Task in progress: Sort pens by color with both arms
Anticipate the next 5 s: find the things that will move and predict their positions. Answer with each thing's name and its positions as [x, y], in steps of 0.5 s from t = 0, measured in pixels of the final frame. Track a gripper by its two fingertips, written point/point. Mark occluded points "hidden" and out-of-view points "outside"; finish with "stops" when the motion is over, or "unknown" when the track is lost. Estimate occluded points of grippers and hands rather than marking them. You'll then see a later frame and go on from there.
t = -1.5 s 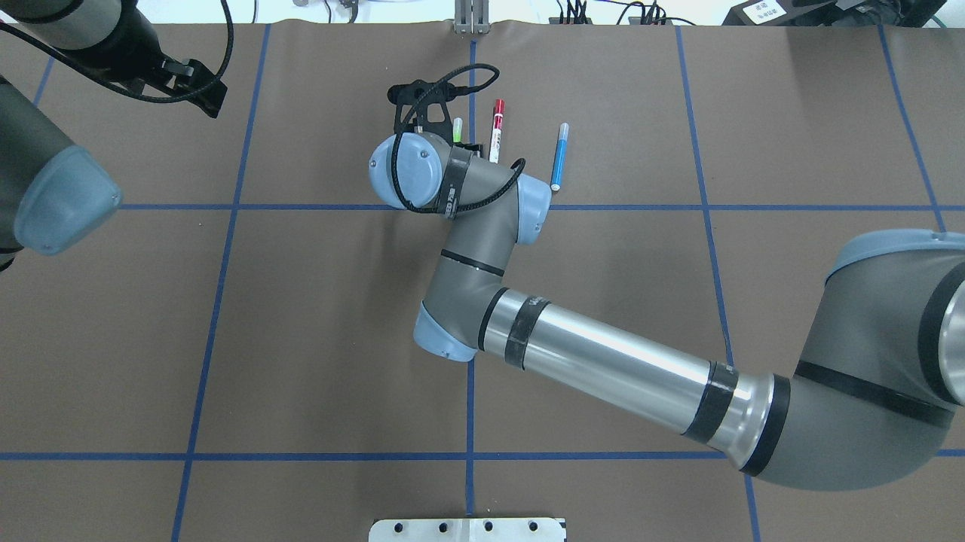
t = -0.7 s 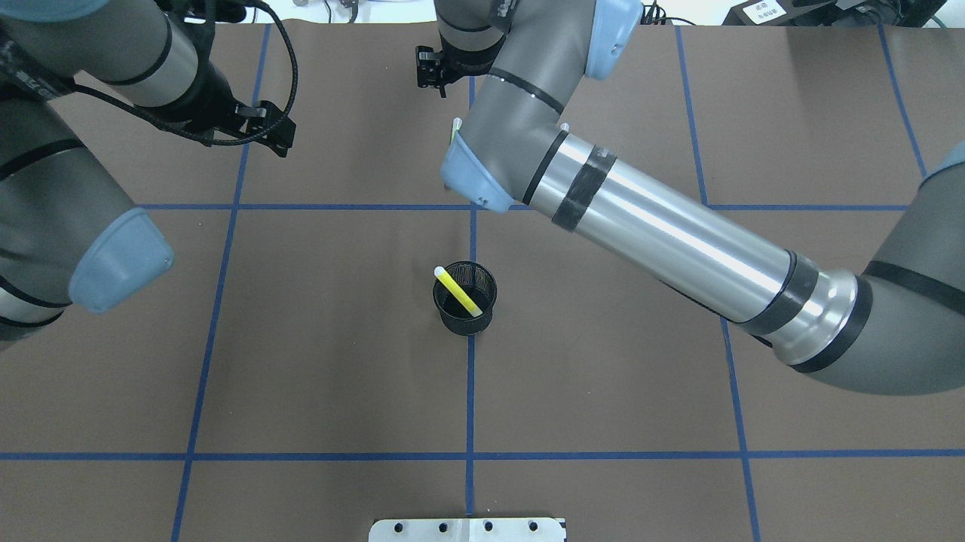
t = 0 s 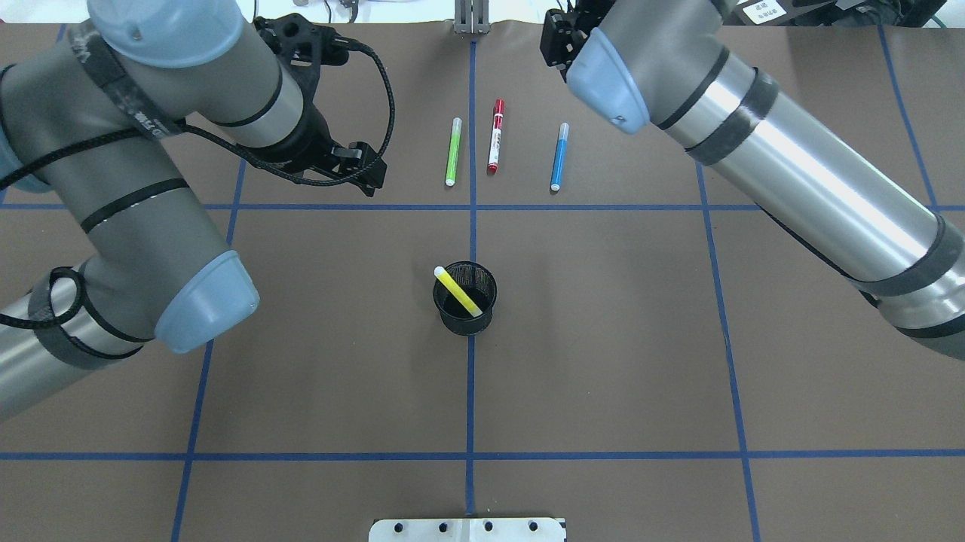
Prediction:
robot's left gripper: [306, 178]/[372, 190] [384, 202]/[446, 211] [414, 218]/[470, 231] [429, 248]/[472, 260] [428, 255]/[469, 266] [430, 260]/[466, 270] [427, 271]/[459, 280] stops
robot's right gripper: [569, 78]/[633, 58] [627, 91]/[690, 66] [640, 98]/[703, 72] stops

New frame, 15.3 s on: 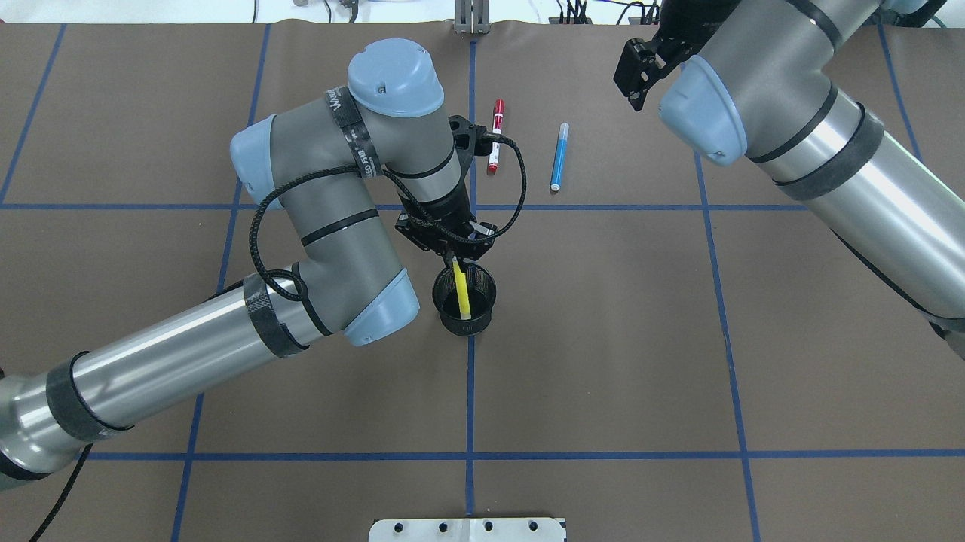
yellow marker: [461, 288] [476, 279] [484, 225] [454, 151] [424, 78] [400, 31] [394, 69] [400, 111] [406, 148] stops
robot's left gripper: [453, 263]/[464, 266] [468, 251]/[481, 253] [466, 188]/[480, 190] [433, 83]/[447, 84] [398, 19]/[411, 20] [372, 15]/[385, 16] [369, 54]/[380, 55] [387, 104]/[397, 106] [384, 113]/[407, 117] [372, 117]/[423, 127] [374, 114]/[426, 125]

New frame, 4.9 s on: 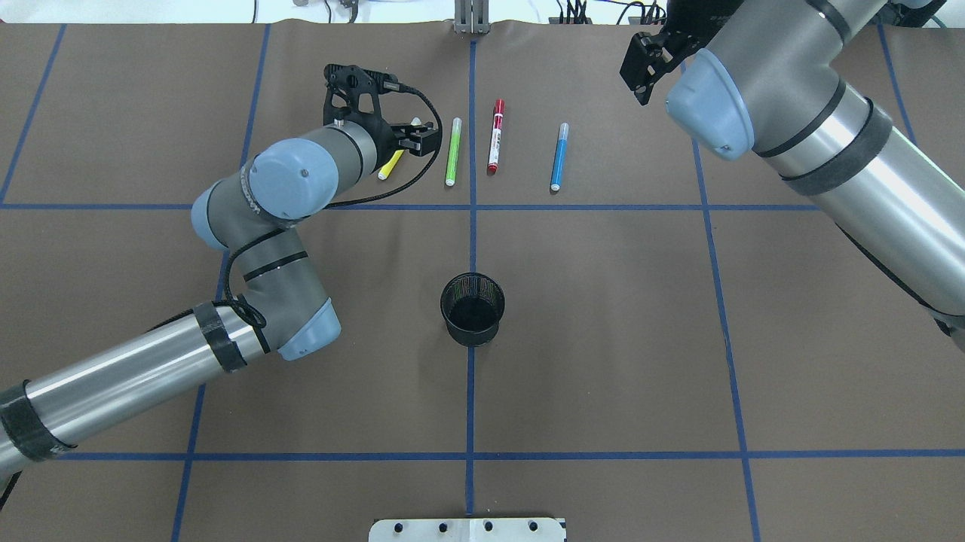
robot's left gripper: [376, 116]/[428, 127] [323, 109]/[377, 120] [165, 68]/[220, 89] outside/[12, 82] outside outside outside stops
robot's right gripper: [643, 100]/[705, 73] [673, 81]/[737, 54] [777, 69]/[837, 41] [900, 84]/[959, 60] outside outside outside outside outside outside outside

